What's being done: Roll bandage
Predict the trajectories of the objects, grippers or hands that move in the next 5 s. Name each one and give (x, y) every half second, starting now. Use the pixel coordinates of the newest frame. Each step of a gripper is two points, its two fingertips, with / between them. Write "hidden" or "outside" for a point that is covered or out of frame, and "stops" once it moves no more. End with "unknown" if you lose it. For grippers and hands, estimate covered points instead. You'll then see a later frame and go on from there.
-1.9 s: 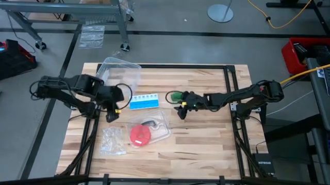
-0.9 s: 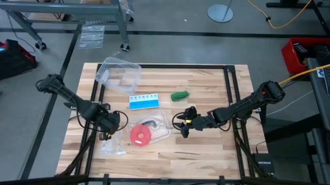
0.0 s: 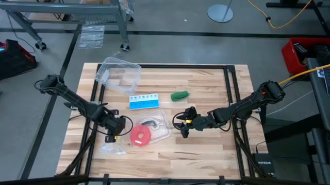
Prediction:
clear plastic bag: (113, 142) (112, 145) (113, 145) (118, 143) (129, 135) (140, 128) (146, 125) (147, 125) (147, 125) (147, 122) (147, 122)
robot's left gripper: (118, 128)/(118, 132) (117, 132)/(117, 134) (117, 133)/(117, 133) (123, 133)/(123, 133) (133, 127)/(133, 127) (139, 120)/(139, 120) (141, 117)/(141, 117) (142, 117)/(142, 117) (142, 116)/(142, 116) (143, 114)/(143, 114) (144, 114)/(144, 114)
robot's right gripper: (174, 124)/(177, 118) (174, 124)/(177, 118) (174, 124)/(177, 118) (174, 124)/(177, 118) (174, 124)/(177, 118) (175, 126)/(176, 118) (173, 121)/(173, 113) (167, 121)/(165, 115) (161, 122)/(159, 117) (162, 128)/(159, 124) (159, 128)/(157, 124)

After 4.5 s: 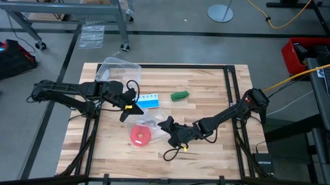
robot's left gripper: (143, 114)/(143, 114) (144, 114)/(144, 114) (144, 114)/(144, 114) (144, 114)/(144, 114) (143, 116)/(143, 117) (141, 117)/(140, 122) (143, 121)/(141, 125) (144, 122)/(142, 126) (144, 121)/(143, 126) (143, 121)/(141, 126) (133, 118)/(131, 122)
robot's right gripper: (162, 128)/(159, 124) (159, 128)/(157, 124) (157, 132)/(154, 129) (155, 129)/(154, 128) (157, 123)/(157, 122) (161, 129)/(161, 124) (165, 137)/(164, 132) (166, 134)/(165, 129) (163, 131)/(163, 127) (162, 128)/(162, 124) (162, 128)/(162, 124)

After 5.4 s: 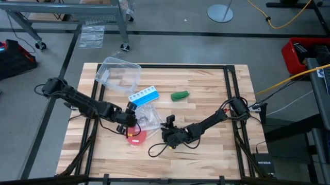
robot's left gripper: (136, 116)/(134, 120) (140, 120)/(138, 124) (140, 122)/(140, 122) (138, 119)/(138, 119) (137, 118)/(137, 118) (136, 118)/(136, 118) (137, 118)/(137, 118) (138, 119)/(138, 119) (138, 119)/(138, 119) (138, 119)/(138, 120) (143, 118)/(142, 124)

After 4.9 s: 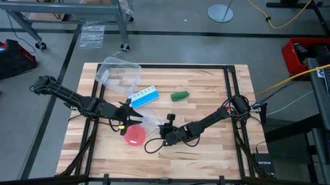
robot's left gripper: (143, 118)/(142, 123) (142, 121)/(141, 127) (145, 127)/(143, 132) (148, 127)/(146, 133) (150, 128)/(148, 133) (151, 124)/(149, 129) (151, 123)/(150, 127) (151, 124)/(150, 127) (150, 126)/(149, 129) (150, 128)/(150, 128) (146, 126)/(146, 126)
robot's right gripper: (159, 125)/(159, 125) (160, 125)/(160, 125) (158, 126)/(158, 126) (156, 132)/(156, 132) (155, 127)/(155, 127) (153, 125)/(153, 125) (153, 128)/(154, 128) stops

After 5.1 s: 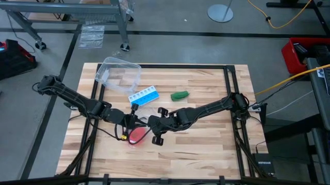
robot's left gripper: (146, 125)/(146, 125) (144, 125)/(144, 125) (138, 121)/(138, 121) (133, 119)/(133, 119) (131, 117)/(131, 117) (133, 118)/(133, 118) (139, 119)/(138, 121) (143, 118)/(142, 122) (144, 115)/(143, 119) (143, 118)/(142, 121) (142, 118)/(141, 121)
robot's right gripper: (153, 130)/(153, 130) (155, 130)/(155, 130) (157, 131)/(157, 131) (160, 131)/(160, 131) (164, 131)/(164, 131) (163, 130)/(163, 130) (158, 128)/(158, 128) (156, 118)/(156, 118) stops

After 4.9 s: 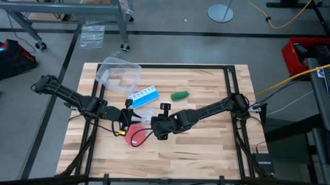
robot's right gripper: (156, 118)/(156, 118) (156, 119)/(156, 119) (156, 119)/(156, 119) (156, 119)/(156, 119) (156, 119)/(156, 119) (156, 119)/(156, 119) (156, 120)/(156, 120) (156, 125)/(156, 125) (153, 128)/(153, 128) (151, 131)/(151, 131) (150, 133)/(150, 133)

